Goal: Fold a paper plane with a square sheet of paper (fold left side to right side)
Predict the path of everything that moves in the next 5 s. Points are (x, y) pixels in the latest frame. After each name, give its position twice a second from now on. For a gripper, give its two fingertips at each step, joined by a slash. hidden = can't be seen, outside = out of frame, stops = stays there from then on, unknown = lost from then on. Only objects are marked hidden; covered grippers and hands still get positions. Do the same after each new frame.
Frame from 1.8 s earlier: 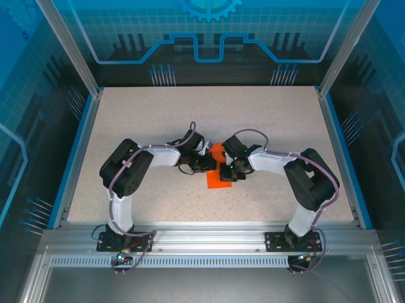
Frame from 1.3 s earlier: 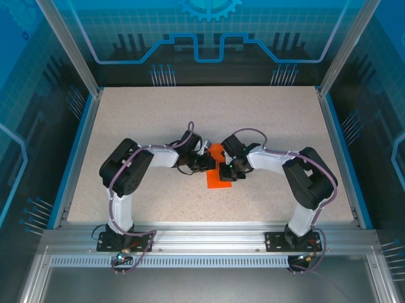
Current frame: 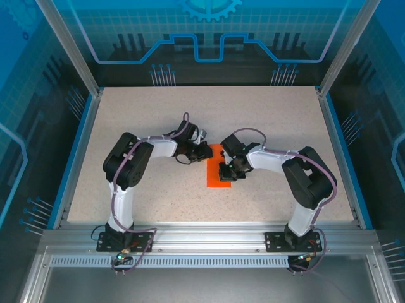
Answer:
robot's left gripper: (211, 157)/(212, 156) (212, 154)/(214, 153) (212, 146)/(214, 145) (209, 142)/(211, 141) (201, 140)/(204, 139) (214, 161)/(217, 160) (213, 162)/(216, 161) (213, 163)/(216, 162) (213, 162)/(217, 161) (214, 162)/(218, 161) (209, 154)/(217, 154)
robot's right gripper: (223, 180)/(224, 180) (223, 180)/(224, 180) (223, 180)/(224, 180) (224, 181)/(225, 181) (221, 175)/(229, 175) (236, 173)/(246, 175) (231, 178)/(240, 181) (229, 178)/(237, 181) (225, 177)/(233, 181) (222, 174)/(230, 177) (223, 168)/(230, 172)

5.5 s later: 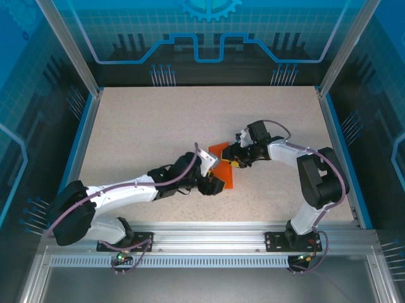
robot's left gripper: (213, 174)/(223, 183) (223, 179)/(235, 192) (221, 177)/(232, 189) (225, 181)/(225, 181) (222, 180)/(223, 180) (219, 177)/(219, 177) (216, 173)/(216, 173) (212, 173)/(212, 173) stops
robot's right gripper: (221, 159)/(228, 163) (221, 158)/(228, 163) (221, 159)/(228, 163) (223, 159)/(230, 164) (227, 149)/(235, 153) (238, 174)/(239, 174) (229, 184)/(229, 184) (229, 185)/(229, 185) (232, 184)/(232, 184) stops

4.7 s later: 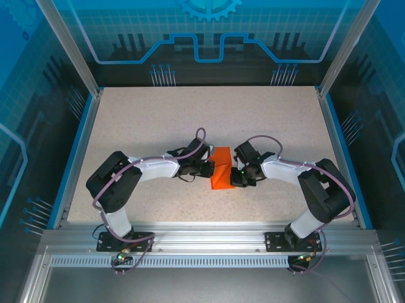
robot's right gripper: (233, 184)/(233, 184) (233, 184)/(233, 184) (233, 184)/(233, 184) (233, 184)/(233, 184) (233, 184)/(233, 184) (230, 177)/(230, 177) (220, 167)/(220, 167) (219, 170)/(219, 170) (222, 173)/(222, 173) stops

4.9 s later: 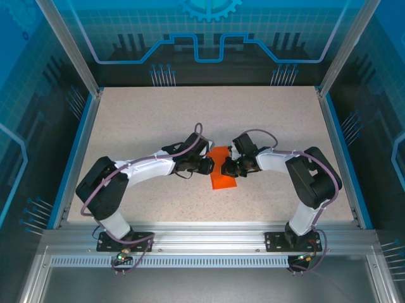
robot's left gripper: (208, 167)/(211, 168) (219, 180)/(221, 180) (219, 184)/(221, 184) (216, 186)/(218, 186) stops
robot's right gripper: (222, 174)/(222, 174) (222, 174)/(222, 174) (222, 174)/(223, 174) (223, 174)/(223, 174) (224, 174)/(224, 174) (220, 174)/(220, 174) (220, 179)/(220, 179) (220, 180)/(220, 180) (224, 178)/(224, 178) (230, 174)/(230, 174) (237, 169)/(237, 169)

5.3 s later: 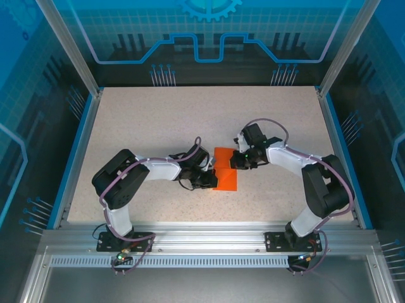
robot's right gripper: (232, 166)/(232, 166) (227, 176)/(227, 176) (227, 177)/(227, 177) (228, 177)/(228, 177) (228, 177)/(228, 177) (228, 177)/(228, 177) (229, 173)/(229, 173) (223, 180)/(223, 180) (223, 182)/(223, 182) (225, 180)/(225, 180) (231, 176)/(231, 176)

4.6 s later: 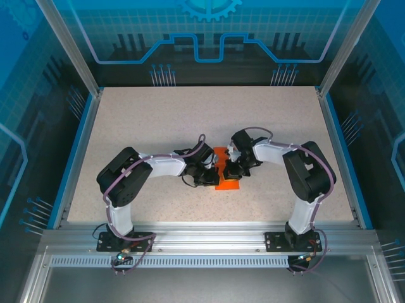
robot's left gripper: (217, 185)/(217, 185) (217, 185)/(217, 185) (217, 184)/(217, 184) (213, 181)/(217, 180) (210, 172)/(217, 171) (217, 170)/(221, 169) (214, 169)/(219, 169) (215, 170)/(220, 169) (216, 168)/(216, 168) (216, 166)/(217, 166) (208, 163)/(214, 163)
robot's right gripper: (226, 179)/(226, 179) (232, 175)/(232, 175) (237, 169)/(237, 169) (241, 162)/(241, 162) (240, 170)/(247, 173) (234, 172)/(243, 175) (231, 172)/(240, 175) (231, 172)/(241, 175) (228, 172)/(238, 176) (222, 169)/(231, 173) (224, 168)/(225, 168)

